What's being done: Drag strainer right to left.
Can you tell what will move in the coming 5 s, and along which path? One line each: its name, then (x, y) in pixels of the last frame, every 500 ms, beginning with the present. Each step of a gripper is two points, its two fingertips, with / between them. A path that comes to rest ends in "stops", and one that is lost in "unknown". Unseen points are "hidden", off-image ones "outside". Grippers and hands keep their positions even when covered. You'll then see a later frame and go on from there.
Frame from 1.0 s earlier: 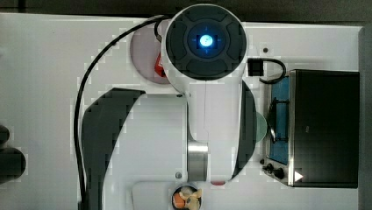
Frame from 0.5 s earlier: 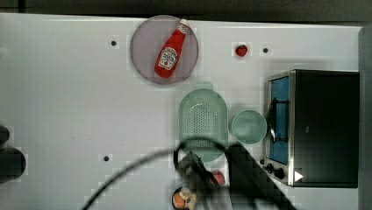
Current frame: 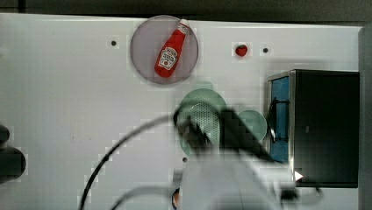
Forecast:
green oval strainer: (203, 125) (203, 125) (203, 125) (195, 127) (181, 132) (165, 131) (142, 129) (127, 125) (112, 128) (98, 130) (89, 128)
gripper: (222, 168)/(194, 132) (199, 142)/(188, 117) (192, 137)/(188, 113) (186, 136)/(184, 113) (176, 145)/(173, 122) (155, 147)/(154, 124) (128, 139)/(127, 116) (109, 136)/(110, 113) (94, 142)/(95, 118) (81, 142)/(83, 118) (70, 138)/(72, 114)

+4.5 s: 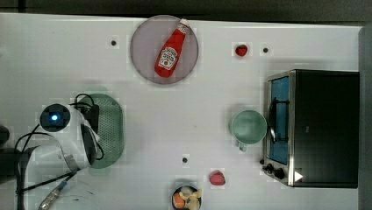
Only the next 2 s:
green oval strainer: (99, 131) (89, 128) (79, 125) stops
gripper: (82, 142)/(84, 118) (70, 139)/(72, 115) (64, 138)/(65, 115) (88, 135)/(77, 111) (182, 92)/(157, 58)

